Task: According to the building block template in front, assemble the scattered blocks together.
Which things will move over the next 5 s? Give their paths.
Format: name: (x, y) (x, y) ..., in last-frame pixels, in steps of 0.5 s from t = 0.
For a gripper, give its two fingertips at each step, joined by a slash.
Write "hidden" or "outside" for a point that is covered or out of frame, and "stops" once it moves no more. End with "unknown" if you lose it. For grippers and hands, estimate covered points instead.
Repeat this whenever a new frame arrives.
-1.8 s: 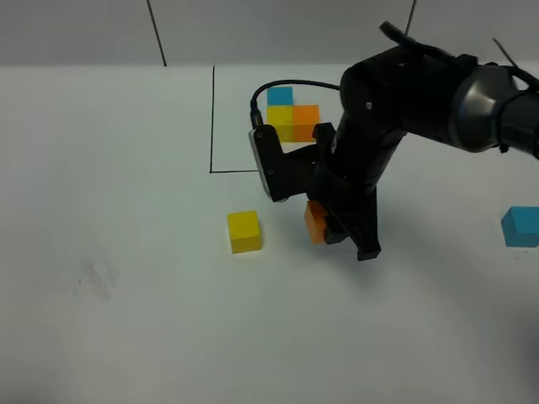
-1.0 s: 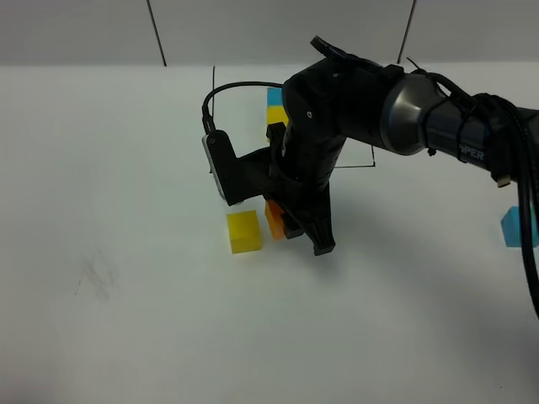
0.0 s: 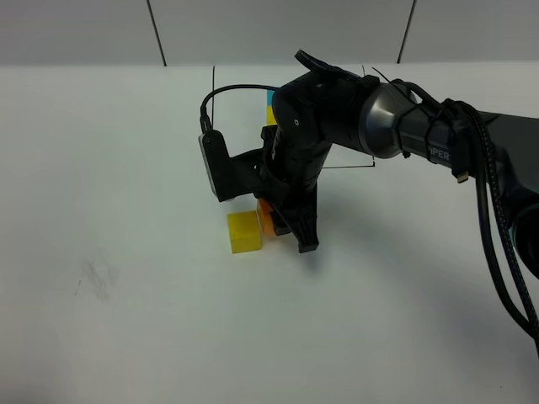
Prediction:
black robot gripper: (281, 231)/(275, 202) (280, 231)/(275, 202) (280, 238)/(274, 209) (279, 242)/(273, 213) (279, 242)/(272, 213) (278, 242)/(270, 213) (279, 240)/(270, 206) (280, 235)/(269, 192) (307, 197)/(296, 154) (365, 173)/(361, 136) (425, 176)/(432, 142)

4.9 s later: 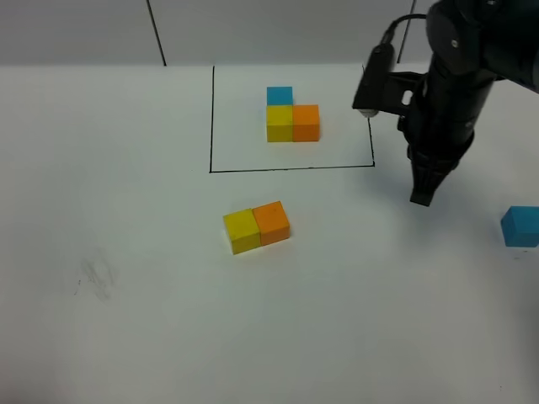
blue block: (522, 226) (522, 226) (522, 226) (522, 226) (522, 226) (523, 226) (523, 224) (518, 217) (477, 146) (378, 117) (286, 129)
black robot gripper: (418, 173)/(423, 137) (463, 192)/(481, 170) (509, 212)/(537, 202) (492, 215)/(537, 208) (499, 226)/(537, 216) (501, 227)/(537, 219) (502, 226)/(537, 219) (500, 219)/(536, 211) (458, 152)/(494, 141) (363, 128)/(397, 114) (272, 144)/(305, 128)

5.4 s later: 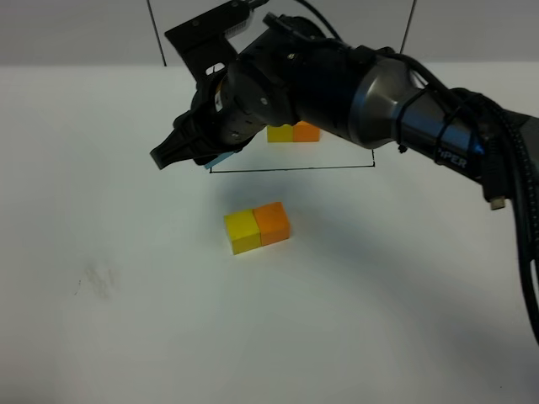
blue block: (216, 146) (214, 179) (211, 191) (213, 185) (246, 180) (238, 186) (233, 184) (234, 191) (237, 201) (236, 207) (236, 209)
black robot gripper: (200, 162)/(233, 146) (196, 192)/(230, 178) (192, 202)/(228, 189) (193, 196)/(230, 183) (224, 189)/(264, 179) (215, 195)/(255, 184) (210, 191)/(251, 182) (212, 197)/(252, 188) (215, 206)/(254, 198) (215, 212)/(254, 203) (215, 214)/(253, 205)

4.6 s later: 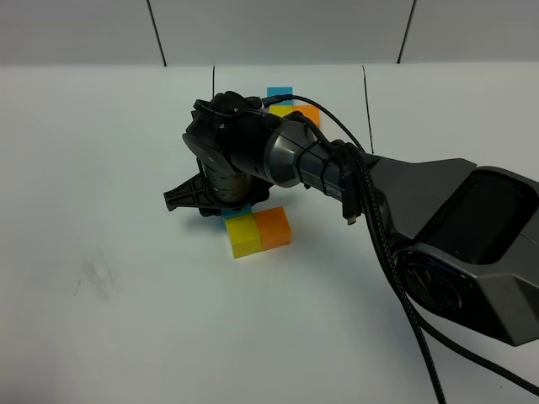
black robot gripper: (215, 213)/(253, 205) (215, 215)/(253, 206) (215, 216)/(253, 207) (210, 217)/(256, 205) (199, 216)/(264, 199) (188, 212)/(271, 190) (185, 151)/(257, 126) (209, 128)/(274, 107) (233, 105)/(292, 89) (295, 76)/(340, 70) (370, 33)/(413, 36)

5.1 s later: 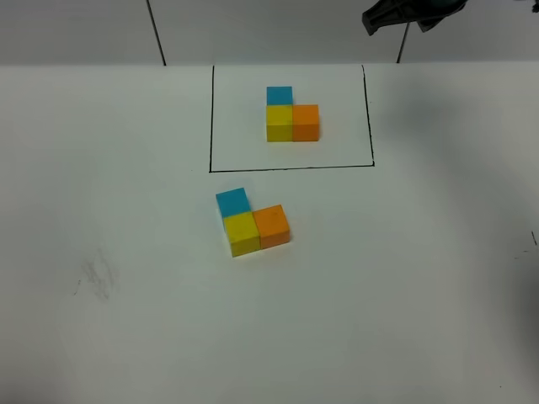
black robot gripper: (388, 23)/(430, 28) (459, 66)/(507, 68) outside outside outside outside outside outside outside outside outside

